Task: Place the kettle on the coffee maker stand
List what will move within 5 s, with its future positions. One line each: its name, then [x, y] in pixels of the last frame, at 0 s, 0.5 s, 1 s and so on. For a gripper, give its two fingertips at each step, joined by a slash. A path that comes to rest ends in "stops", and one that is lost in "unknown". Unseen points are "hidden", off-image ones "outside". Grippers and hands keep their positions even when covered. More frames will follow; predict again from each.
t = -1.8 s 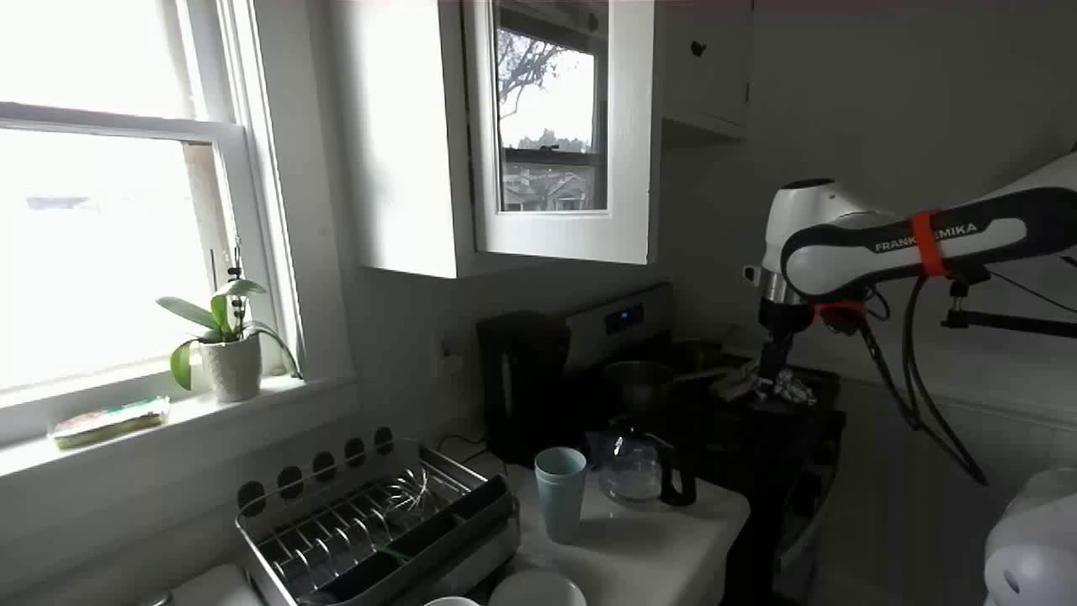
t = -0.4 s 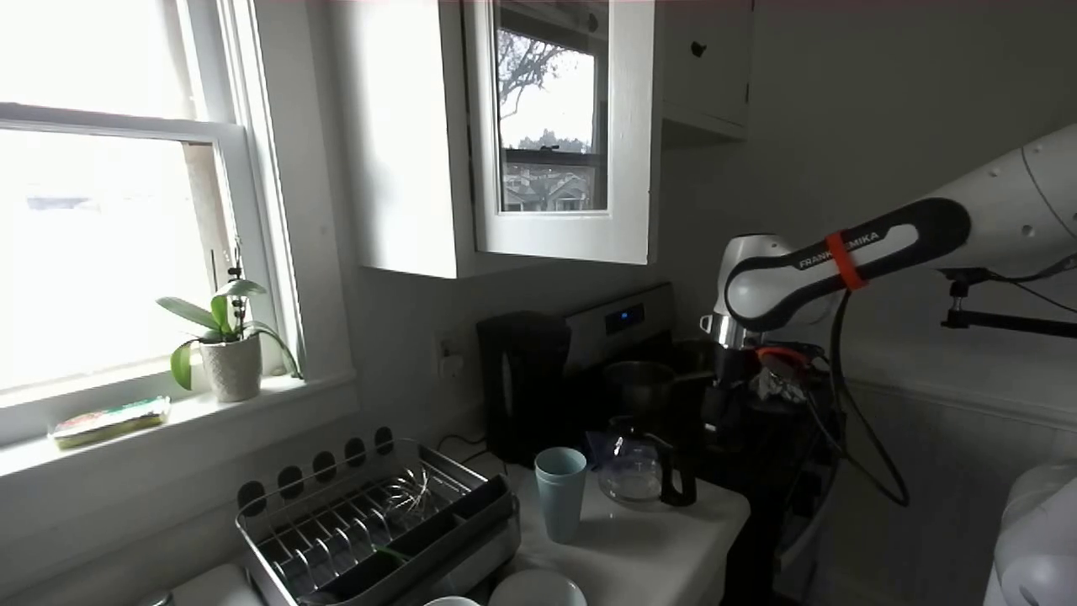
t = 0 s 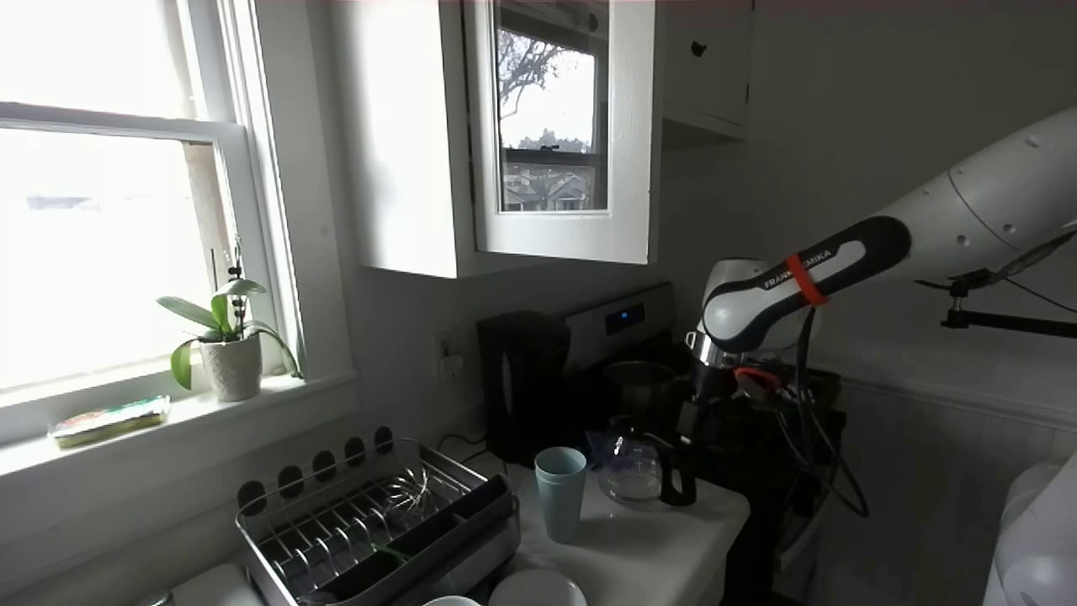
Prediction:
gripper: [709, 440]/[687, 453] [692, 458]/[672, 469] [686, 474]/[676, 480] [691, 471]/[677, 479] [687, 476]/[682, 478] [685, 477]/[683, 478] [678, 468]/[678, 468] [673, 462]/[673, 462] [668, 456]/[668, 456] [668, 457]/[668, 457] [670, 468]/[669, 470]

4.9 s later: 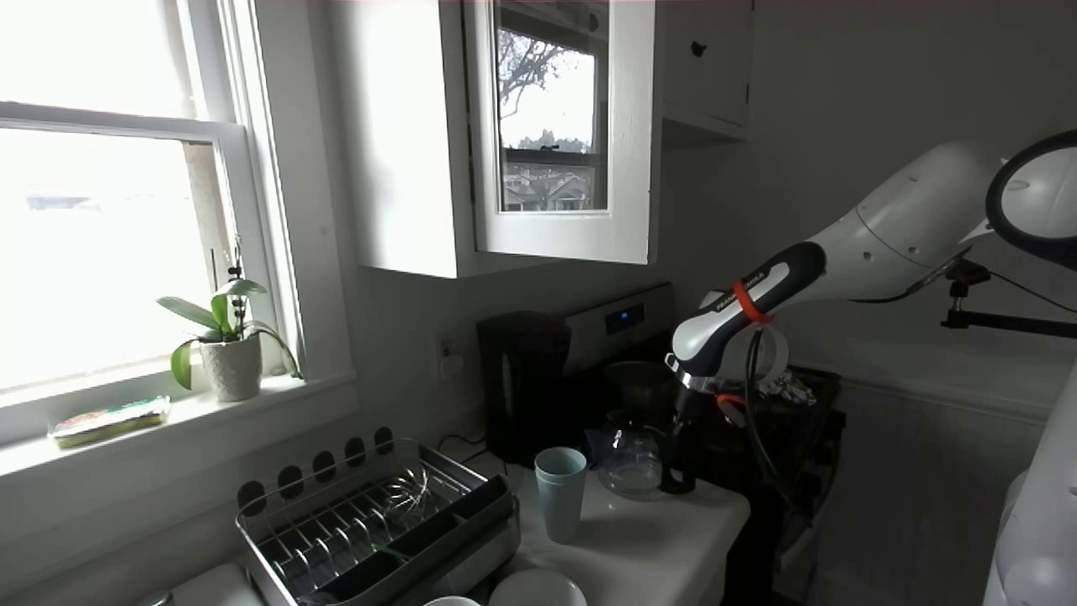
glass coffee carafe with black handle: [641, 456] [639, 455] [638, 454] [635, 456] [635, 460] [634, 460] [633, 456] [631, 451] [622, 441] [615, 430] [603, 422]
gripper: [669, 467]/[669, 467] [673, 459]/[667, 468] [669, 432]/[656, 449] [664, 437]/[657, 448] [674, 441]/[666, 454] [669, 439]/[662, 451] [666, 440]/[662, 448] [660, 431]/[655, 439] [652, 424]/[647, 431] [646, 415]/[641, 421] [635, 400]/[630, 406]

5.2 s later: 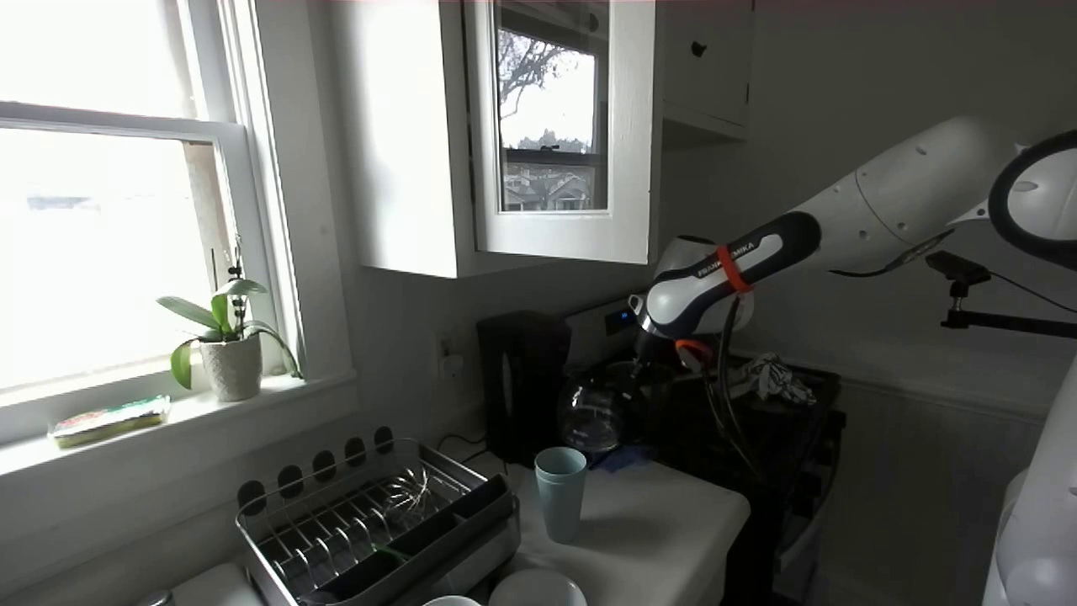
glass coffee carafe with black handle: [599, 419] [590, 421] [581, 424] [573, 421] [569, 419] [569, 419] [568, 419] [563, 417] [555, 416] stops
gripper: [630, 398]/[625, 405] [620, 401]/[615, 407] [611, 402]/[606, 408] [603, 399]/[597, 405] [597, 398]/[592, 404] [597, 398]/[592, 404] [596, 398]/[590, 404] [594, 397]/[588, 401] [584, 395]/[578, 400] stops

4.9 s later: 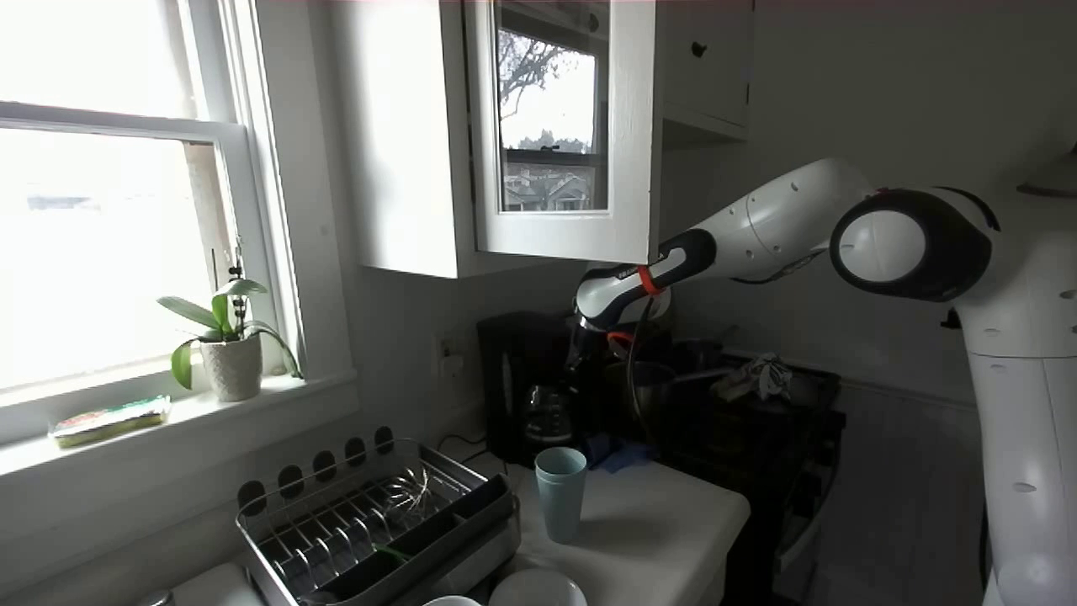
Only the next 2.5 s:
gripper: [582, 394]/[576, 399] [595, 404]/[580, 417] [599, 402]/[581, 418] [604, 396]/[585, 410] [611, 394]/[592, 406] [618, 384]/[603, 396]

